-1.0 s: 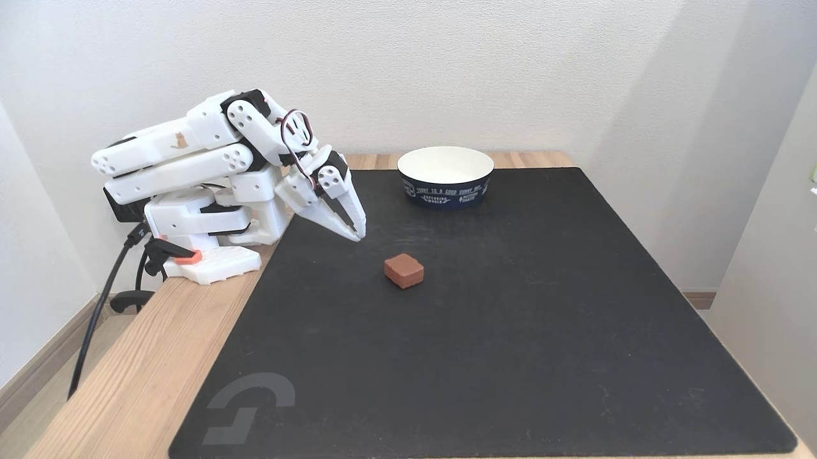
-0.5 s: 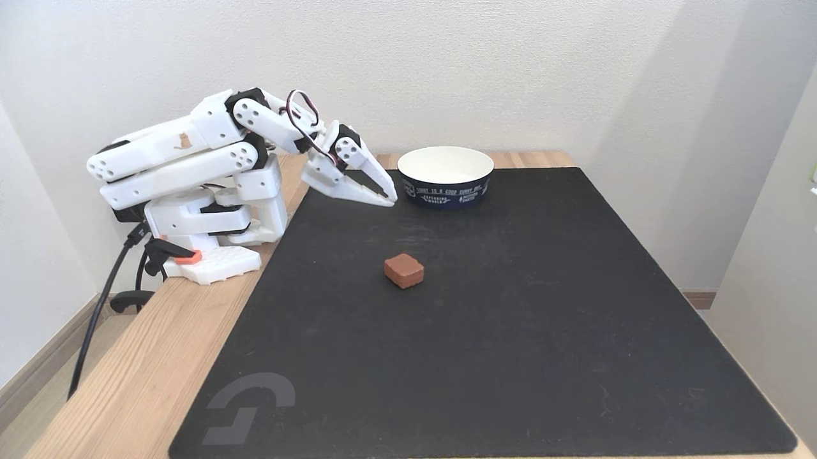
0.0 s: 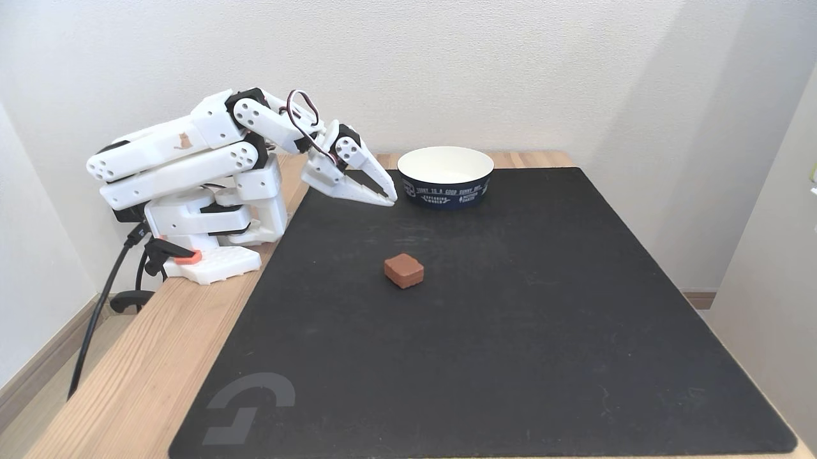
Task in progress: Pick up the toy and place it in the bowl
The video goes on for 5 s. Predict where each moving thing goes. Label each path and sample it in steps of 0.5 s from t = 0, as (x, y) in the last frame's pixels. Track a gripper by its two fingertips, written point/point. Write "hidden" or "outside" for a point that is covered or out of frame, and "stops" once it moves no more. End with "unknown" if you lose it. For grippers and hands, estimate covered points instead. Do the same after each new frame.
small brown block: (403, 270) (403, 270) (403, 270) (403, 270) (403, 270) (403, 270) (403, 270) (403, 270) (397, 274) (458, 170) (454, 155)
white robot gripper: (392, 205)/(396, 199) (392, 205)/(396, 199) (393, 202)/(422, 166) (386, 207)/(425, 167) (366, 254)/(418, 226) (390, 274)/(440, 248) (383, 279)/(430, 255) (386, 284)/(431, 260) (383, 286)/(414, 272) (448, 180)/(474, 167) (442, 155)/(469, 130)

